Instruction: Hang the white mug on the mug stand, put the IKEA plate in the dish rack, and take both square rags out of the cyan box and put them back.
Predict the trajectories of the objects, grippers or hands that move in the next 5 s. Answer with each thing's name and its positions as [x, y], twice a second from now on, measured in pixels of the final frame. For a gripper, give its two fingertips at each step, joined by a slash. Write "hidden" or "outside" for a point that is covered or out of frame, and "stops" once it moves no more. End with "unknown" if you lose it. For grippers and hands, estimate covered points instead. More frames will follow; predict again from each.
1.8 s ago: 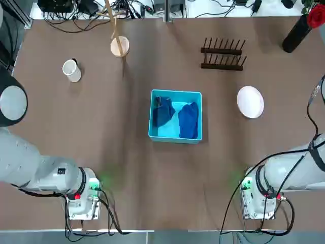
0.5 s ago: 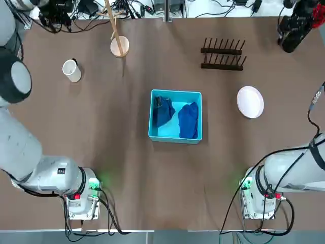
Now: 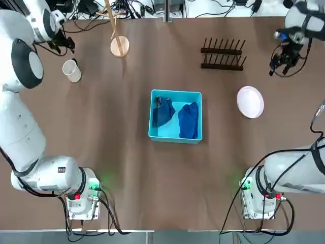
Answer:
white mug: [72, 70] [72, 70] [72, 70] [73, 66] [80, 47] [87, 28] [93, 23] [95, 22] [95, 20] [100, 24] [103, 26]
pale pink plate: [250, 102] [250, 102] [250, 102] [250, 102] [250, 98] [249, 93] [250, 93] [259, 82] [287, 43] [278, 36] [269, 32]
left gripper: [60, 54]/[74, 53] [63, 69]/[72, 67] [67, 71]/[70, 68] [66, 65]/[68, 63] [73, 46]/[75, 44] [80, 28]/[82, 25] [87, 22]/[89, 20] [88, 21]/[90, 18] [88, 20]/[90, 17] [93, 23]/[95, 20] [97, 24]/[99, 22]
right gripper: [271, 75]/[284, 74] [265, 84]/[278, 82] [259, 88]/[270, 86] [257, 90]/[265, 88] [257, 91]/[263, 89] [257, 91]/[260, 90] [259, 90]/[262, 89] [272, 77]/[274, 75] [305, 36]/[308, 34] [287, 23]/[290, 22] [273, 15]/[276, 15]

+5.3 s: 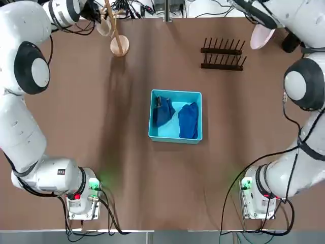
pale pink plate: [265, 32] [256, 41] [253, 47] [251, 46] [249, 44] [249, 41] [250, 40] [249, 40] [249, 40] [248, 41] [246, 44]
left gripper: [99, 23]/[101, 20] [90, 16]/[97, 9] [71, 19]/[85, 14] [82, 21]/[98, 19] [106, 35]/[122, 34] [132, 66]/[147, 67] [153, 93]/[167, 95] [156, 98]/[169, 101] [159, 104]/[172, 107] [163, 108]/[173, 111] [167, 105]/[170, 106]
right gripper: [268, 16]/[270, 16] [256, 25]/[259, 25] [252, 32]/[254, 32] [250, 32]/[252, 32] [248, 29]/[251, 29] [249, 27]/[252, 27] [250, 25]/[252, 25] [249, 26]/[252, 26] [249, 26]/[251, 26] [248, 27]/[250, 27] [245, 30]/[248, 30]

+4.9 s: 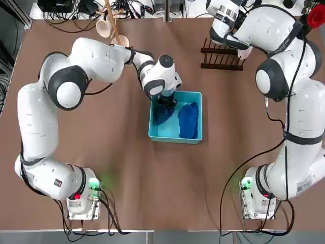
pale pink plate: [246, 43] [244, 46] [243, 47] [243, 49] [243, 49] [243, 49] [243, 49] [243, 49] [243, 49] hidden [243, 49]
dark blue rag with grey trim: [164, 110] [165, 107] [147, 90] [129, 74] [108, 73] [99, 87] [93, 97] [83, 100] [68, 102] [59, 101] [81, 91]
left gripper: [167, 107]/[170, 108] [166, 99]/[169, 100] [147, 79]/[150, 79] [128, 58]/[131, 59] [108, 56]/[111, 56] [99, 72]/[102, 72] [92, 87]/[95, 87] [79, 91]/[82, 91] [62, 91]/[65, 90] [56, 87]/[59, 87] [83, 76]/[86, 75]
right gripper: [246, 29]/[248, 29] [243, 32]/[246, 32] [242, 34]/[245, 34] [240, 35]/[245, 35] [232, 32]/[245, 34] [237, 22]/[257, 20] [249, 15]/[267, 19] [227, 48]/[245, 52] [208, 77]/[224, 82] [194, 99]/[209, 104] [184, 107]/[194, 112]

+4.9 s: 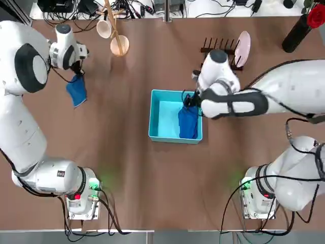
dark blue rag with grey trim: [77, 90] [97, 94] [109, 97] [102, 105] [78, 109] [57, 113] [53, 104] [83, 97] [112, 90] [139, 93] [157, 101]
bright blue rag: [188, 121] [189, 121] [189, 122] [189, 122] [189, 123] [190, 119] [191, 115] [204, 104] [217, 93] [225, 93] [236, 97]
left gripper: [79, 76]/[82, 75] [99, 79]/[102, 78] [111, 83]/[114, 82] [102, 91]/[105, 90] [75, 96]/[78, 95] [53, 101]/[56, 100] [51, 88]/[54, 87] [81, 80]/[84, 80] [110, 73]/[113, 72] [137, 76]/[140, 76] [155, 85]/[158, 85]
right gripper: [185, 106]/[196, 111] [182, 113]/[190, 116] [183, 117]/[185, 119] [184, 119]/[186, 120] [185, 118]/[187, 119] [187, 110]/[190, 111] [191, 102]/[194, 103] [207, 91]/[209, 92] [222, 80]/[224, 80] [233, 80]/[235, 81] [248, 89]/[250, 91]

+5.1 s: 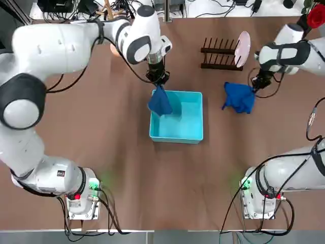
dark blue rag with grey trim: [160, 102] [163, 110] stops
bright blue rag: [239, 98] [254, 99] [256, 99] [249, 96] [241, 93] [230, 95] [217, 100] [203, 104] [195, 110] [193, 115] [190, 121]
left gripper: [157, 86]/[160, 86] [161, 94]/[165, 94] [149, 80]/[165, 81] outside outside outside outside outside outside outside outside
right gripper: [252, 91]/[254, 93] [267, 97]/[269, 98] [265, 93]/[267, 94] [257, 88]/[259, 89] [249, 83]/[252, 84] [237, 84]/[240, 85] [223, 88]/[225, 89] [208, 92]/[211, 92] [199, 99]/[201, 99] [194, 104]/[198, 105] [189, 102]/[202, 105]

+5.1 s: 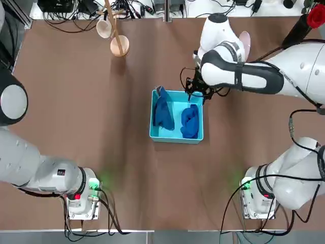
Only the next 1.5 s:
right gripper: [188, 101]/[203, 104] [218, 46]/[237, 52] outside outside

